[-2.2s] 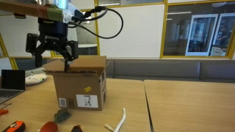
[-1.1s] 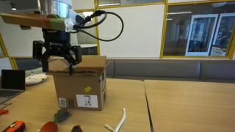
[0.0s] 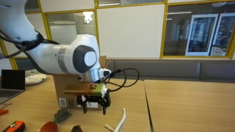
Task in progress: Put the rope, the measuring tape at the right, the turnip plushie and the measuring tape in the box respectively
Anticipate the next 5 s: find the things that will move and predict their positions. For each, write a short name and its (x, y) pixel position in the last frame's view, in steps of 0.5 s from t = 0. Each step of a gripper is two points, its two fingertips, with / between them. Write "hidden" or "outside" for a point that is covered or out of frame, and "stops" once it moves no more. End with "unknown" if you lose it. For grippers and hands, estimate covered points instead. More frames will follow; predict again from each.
white rope: (117, 125) (117, 125) (117, 125) (117, 125) (117, 125) (117, 125) (116, 127) (112, 121) (103, 104) (93, 87) (87, 74)
gripper: (104, 113)/(86, 112) (117, 120)/(100, 120) (123, 130)/(106, 130) outside/(108, 131) outside outside outside (115, 131)/(112, 130) (111, 108)/(109, 107) (99, 81)/(96, 81) (84, 59)/(82, 59)

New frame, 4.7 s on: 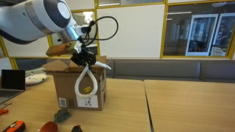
white rope: (89, 79) (86, 71) (84, 63) (82, 56) (87, 67) hidden hidden hidden hidden hidden hidden
gripper: (92, 70)/(90, 70) (79, 50)/(77, 51) (80, 41)/(78, 42) (83, 48)/(81, 49) (88, 61)/(85, 61) (95, 67)/(86, 66) (94, 64)/(85, 64) (88, 56)/(78, 57) (81, 59)/(69, 60) (78, 79)/(64, 79) (77, 102)/(62, 100)

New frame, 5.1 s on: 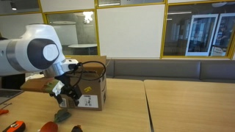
black measuring tape: (77, 130) (77, 130) (77, 130) hidden hidden hidden (79, 114) (74, 88) (60, 69) (59, 57) (73, 60)
gripper: (77, 104)/(62, 103) (81, 120)/(65, 118) outside/(67, 129) outside/(70, 130) outside outside (86, 115)/(80, 114) (79, 87)/(73, 87) (63, 68)/(57, 69) (63, 55)/(57, 57) (76, 58)/(71, 59)

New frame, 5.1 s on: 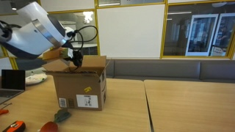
black measuring tape: (78, 62) (90, 70) hidden hidden hidden hidden hidden hidden hidden hidden hidden
open cardboard box: (79, 84) (80, 84) (84, 82) stops
gripper: (81, 61)/(76, 62) (92, 76)/(88, 76) (96, 79)/(88, 79) (95, 76)/(85, 76) (87, 63)/(76, 64) (72, 65)/(60, 67) (59, 86)/(45, 87) (54, 105)/(39, 104) (51, 118)/(36, 116) (51, 125)/(37, 122) (53, 130)/(39, 126)

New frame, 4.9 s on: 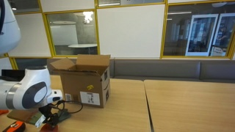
red turnip plushie with green leaves: (54, 124) (54, 124) (55, 123) (54, 118) (48, 102) (35, 78) (36, 61) (52, 59) (68, 57) (77, 56) hidden
gripper: (52, 129)/(38, 125) outside/(43, 129) (52, 131)/(47, 130) (53, 125)/(50, 124) (47, 104)/(44, 104) (32, 79)/(29, 79) (34, 60)/(31, 60) (53, 51)/(50, 51) (68, 50)/(66, 51) (80, 62)/(78, 62) (88, 72)/(84, 72)

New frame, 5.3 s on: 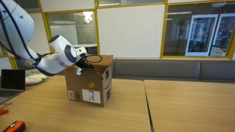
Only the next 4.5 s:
gripper: (93, 71)/(85, 71) (94, 66)/(86, 66) (91, 59)/(83, 60) (76, 65)/(67, 66) (61, 80)/(49, 80) (50, 92)/(36, 92) (31, 107)/(14, 105) (19, 119)/(2, 115) (17, 128)/(0, 124) (23, 125)/(7, 124)

